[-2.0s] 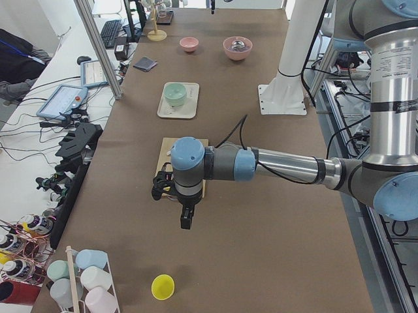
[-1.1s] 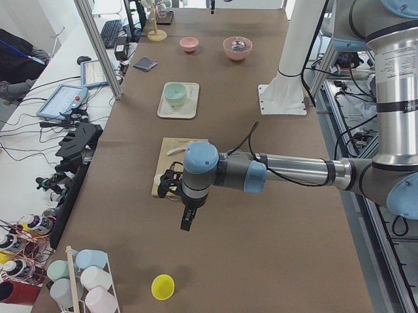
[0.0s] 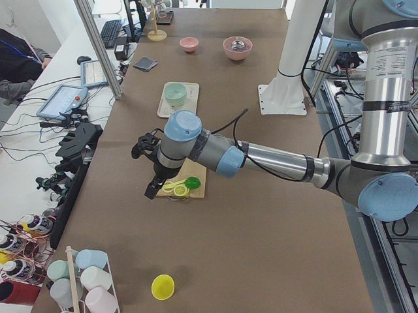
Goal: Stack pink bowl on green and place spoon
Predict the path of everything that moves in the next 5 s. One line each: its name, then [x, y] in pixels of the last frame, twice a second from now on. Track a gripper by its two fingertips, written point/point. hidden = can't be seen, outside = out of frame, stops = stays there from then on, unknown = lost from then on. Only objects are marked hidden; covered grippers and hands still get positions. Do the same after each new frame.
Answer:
small pink bowl: [189, 44] [189, 44] [189, 44] [189, 44] [189, 45] [183, 52] [177, 60] [174, 70] [173, 78] [174, 83] [175, 87]
robot's left gripper: [152, 196]/[166, 177] [153, 190]/[168, 171] [156, 192]/[171, 173] [157, 193]/[172, 174] [157, 193]/[172, 175] [157, 194]/[172, 175] [158, 194]/[173, 176] [158, 195]/[173, 176] [160, 197]/[175, 178] [162, 199]/[177, 180] [163, 200]/[178, 181]
robot's right gripper: [203, 12]/[199, 8] [200, 23]/[196, 19] [195, 40]/[193, 36] [193, 46]/[193, 42] [193, 46]/[193, 44] [187, 44]/[187, 44] [179, 57]/[179, 57] [176, 70]/[176, 69] [179, 80]/[179, 80] [179, 83]/[179, 83] [179, 84]/[179, 83]

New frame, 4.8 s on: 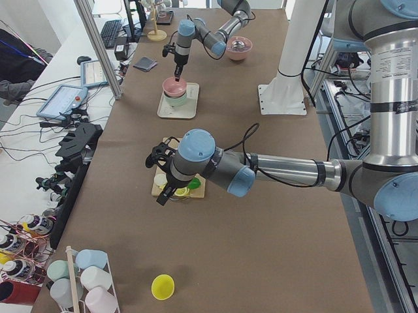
white spoon: [181, 147] [181, 147] [181, 147] [181, 147] [181, 147] hidden hidden hidden [181, 147] [181, 143] [181, 137]
robot's left gripper: [163, 200]/[178, 181] [163, 200]/[178, 181] [163, 200]/[178, 181] [163, 200]/[178, 181] [163, 197]/[176, 178] [164, 180]/[173, 161] [163, 159]/[167, 143] [168, 154]/[169, 140] [172, 153]/[173, 146] [174, 154]/[174, 150] [174, 147]/[174, 146]
robot's right gripper: [179, 83]/[179, 83] [179, 84]/[179, 84] [179, 85]/[179, 84] [178, 87]/[180, 82] [175, 81]/[178, 74] [176, 66]/[177, 59] [181, 49]/[180, 42] [188, 31]/[187, 24] [194, 20]/[193, 14] stops

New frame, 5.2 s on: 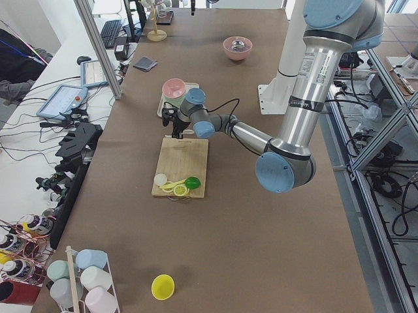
white spoon: [182, 134] [178, 121] [174, 108] [170, 95] stops
robot's left gripper: [173, 136]/[173, 135] [160, 104]/[159, 103] [164, 92]/[164, 91] [168, 95]/[166, 91] [179, 99]/[173, 85] [190, 106]/[190, 93] [174, 135]/[183, 123] [164, 195]/[177, 179] [169, 230]/[178, 206] [176, 241]/[184, 216] [177, 236]/[186, 212]
robot's right gripper: [196, 20]/[195, 13] [198, 20]/[198, 14] [199, 21]/[199, 14] [199, 21]/[199, 14] [200, 21]/[199, 14] [200, 21]/[200, 15] [204, 21]/[204, 15] [208, 15]/[209, 9] [213, 9]/[213, 3] stops

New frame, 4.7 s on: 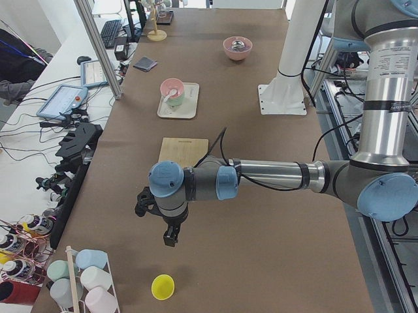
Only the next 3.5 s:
robot's left gripper: [175, 240]/[184, 215] [179, 234]/[188, 210] [183, 233]/[192, 209] stops

